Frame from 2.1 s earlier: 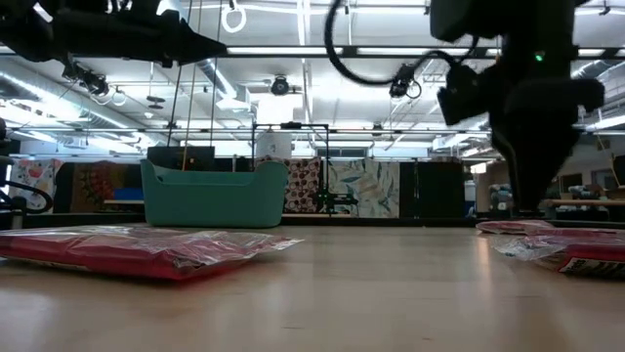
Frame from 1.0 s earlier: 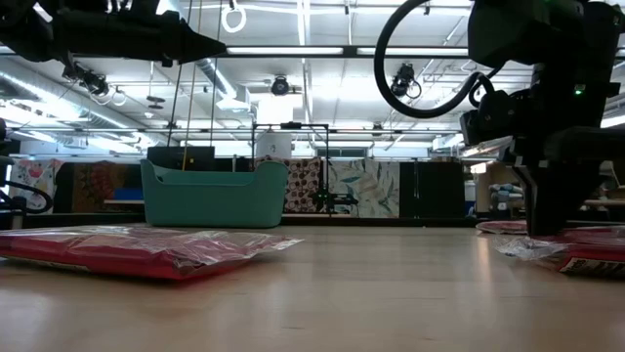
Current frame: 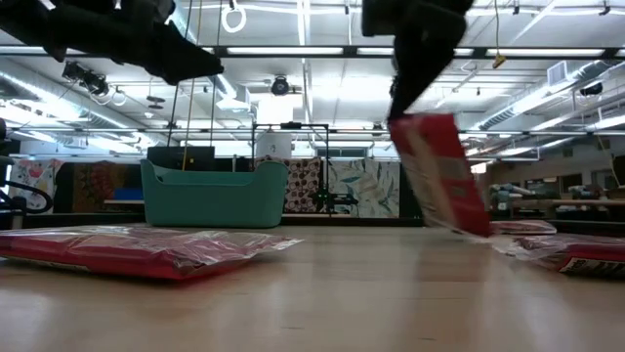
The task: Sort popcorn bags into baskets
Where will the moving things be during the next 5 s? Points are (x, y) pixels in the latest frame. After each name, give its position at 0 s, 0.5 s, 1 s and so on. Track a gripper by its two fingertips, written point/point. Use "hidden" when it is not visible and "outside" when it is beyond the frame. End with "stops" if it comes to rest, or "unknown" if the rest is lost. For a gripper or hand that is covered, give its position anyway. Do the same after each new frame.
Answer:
red popcorn bag: (440, 176) (357, 144) (298, 234) (298, 234) (298, 234) (298, 234) (293, 227) (289, 220) (296, 197) (306, 168) (306, 143)
robot's left gripper: (223, 70)/(222, 64) (246, 67)/(239, 59) (271, 75)/(262, 63) (239, 171)/(225, 163) (228, 180)/(213, 172) (217, 189)/(201, 181) (210, 193)/(194, 186) (211, 193)/(195, 186) (243, 172)/(234, 158) (266, 149)/(256, 124) (275, 126)/(264, 105)
robot's right gripper: (390, 118)/(390, 118) (344, 63)/(344, 63) (336, 53)/(335, 53) (376, 142)/(373, 146) (372, 175)/(378, 181) (374, 227)/(382, 231) (373, 232)/(377, 234) (363, 212)/(363, 212) (341, 123)/(341, 123) (318, 71)/(318, 71) (309, 59)/(309, 59)

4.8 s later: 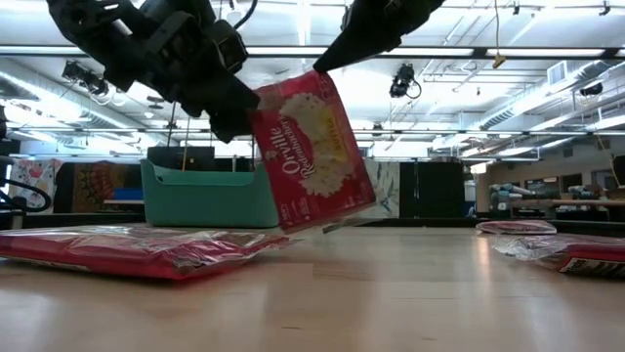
red popcorn bag: (312, 152) (303, 136) (298, 133) (285, 107) (262, 95) (242, 114) (224, 139) (220, 164) (204, 154) (210, 162) (211, 172)
robot's left gripper: (274, 129)/(261, 103) (274, 123)/(269, 113) (272, 120)/(271, 118) (263, 99)/(262, 97) (245, 81)/(246, 80) (213, 114)/(214, 112) (208, 137)/(210, 135) (206, 143)/(214, 133) (204, 116)/(214, 107) (220, 128)/(229, 122) (217, 141)/(229, 136)
robot's right gripper: (316, 68)/(316, 68) (304, 49)/(304, 49) (303, 44)/(303, 47) (351, 7)/(352, 14) (356, 53)/(358, 57) (353, 54)/(355, 59) (341, 42)/(344, 46) stops

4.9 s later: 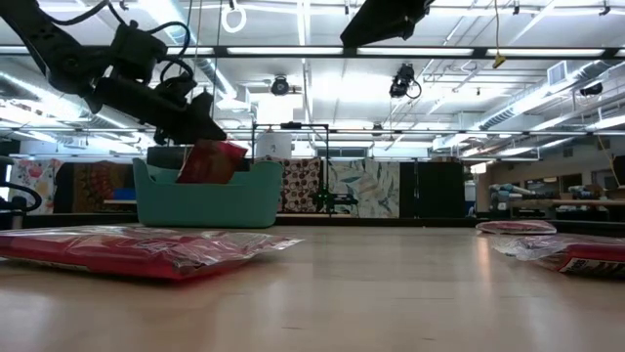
red popcorn bag: (208, 174) (223, 163) (211, 175) (196, 195) (196, 195) (196, 195) (196, 195) (196, 195) (197, 195) (207, 196) (212, 196)
robot's left gripper: (217, 141)/(227, 137) (225, 128)/(235, 120) (207, 130)/(216, 144) (194, 143)/(204, 154) (179, 161)/(189, 166) (200, 160)/(206, 165) (190, 158)/(187, 168) (187, 165)/(174, 172) (195, 181)/(174, 186) (201, 188)/(180, 194) (215, 170)/(202, 177)
robot's right gripper: (343, 40)/(345, 46) (343, 41)/(345, 46) (343, 41)/(345, 46) (342, 40)/(345, 46) (344, 42)/(347, 48) (334, 38)/(337, 43) (337, 45)/(338, 50) (345, 60)/(344, 64) (345, 53)/(343, 57) stops

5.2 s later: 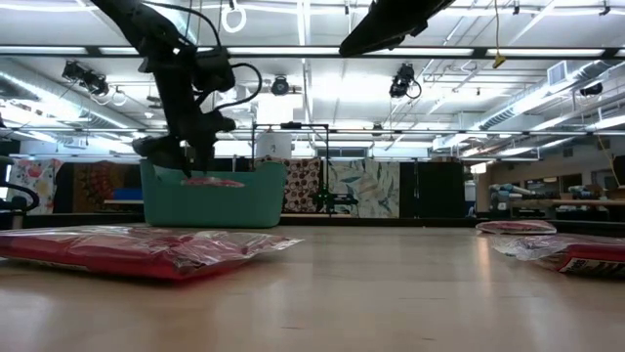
red popcorn bag: (212, 196) (212, 196) (205, 196) (198, 196) (198, 196) (193, 197) (186, 197) (183, 197) (183, 197) (183, 197) hidden
robot's left gripper: (206, 173)/(191, 178) (209, 180)/(192, 184) (209, 188)/(192, 192) (183, 184)/(172, 186) (218, 153)/(213, 157) (214, 186)/(210, 188) (180, 165)/(175, 169) (186, 176)/(182, 179) (195, 170)/(196, 170) (190, 175)/(198, 180) (194, 194)/(201, 203)
robot's right gripper: (343, 48)/(341, 54) (343, 47)/(341, 53) (344, 43)/(342, 49) (343, 41)/(341, 48) (342, 40)/(340, 46) (341, 38)/(339, 45) (341, 38)/(339, 45) (340, 37)/(339, 44) (340, 36)/(338, 43) stops

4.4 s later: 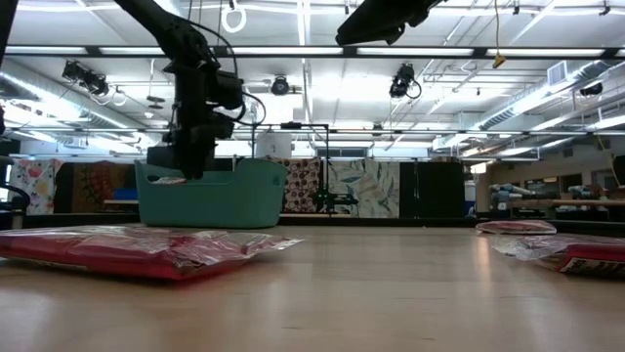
red popcorn bag: (580, 255) (580, 255) (580, 255) (580, 255) (580, 255) (580, 255) (580, 255) (580, 255) (580, 255) (537, 249) (466, 239)
robot's left gripper: (189, 179)/(198, 180) (196, 191)/(203, 198) (188, 193)/(188, 202) (187, 197)/(187, 200) (201, 171)/(202, 180) (224, 138)/(231, 137) (239, 121)/(245, 117) (242, 128)/(242, 122) (225, 121)/(209, 109) (228, 115)/(211, 102) (233, 112)/(219, 100)
robot's right gripper: (340, 35)/(338, 41) (338, 32)/(336, 39) (338, 32)/(336, 38) (338, 32)/(336, 39) (343, 43)/(341, 49) (383, 114)/(383, 115) (424, 172)/(427, 171) (424, 184)/(425, 188) (509, 211)/(488, 218) (608, 270)/(565, 263) (388, 199)/(386, 192)

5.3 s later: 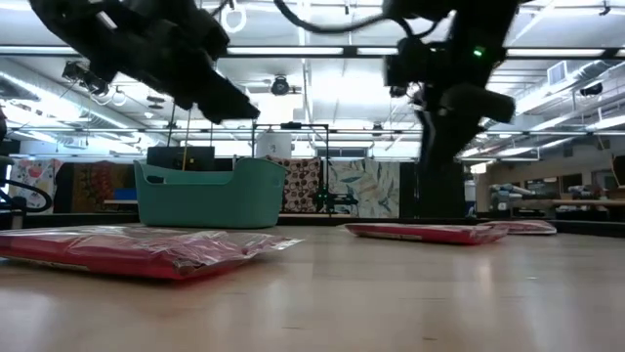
red popcorn bag: (424, 233) (424, 233) (424, 233) (423, 232) (422, 229) (383, 200) (347, 170) (335, 159) (328, 155) (320, 149) (306, 129)
robot's left gripper: (260, 117)/(251, 106) (295, 158)/(292, 153) (319, 191)/(316, 195) (336, 208)/(333, 219) (330, 213)/(326, 223) (311, 173)/(304, 179) (320, 162)/(310, 170) (300, 178)/(284, 184) (322, 149)/(323, 150) (322, 146)/(322, 149) (308, 131)/(308, 132)
robot's right gripper: (428, 179)/(423, 173) (478, 207)/(471, 196) (510, 218)/(501, 207) (507, 236)/(497, 225) (496, 244)/(489, 236) (447, 194)/(447, 193) (383, 116)/(383, 116) (388, 127)/(388, 127) (376, 119)/(376, 119) (361, 99)/(361, 99) (366, 56)/(367, 63)

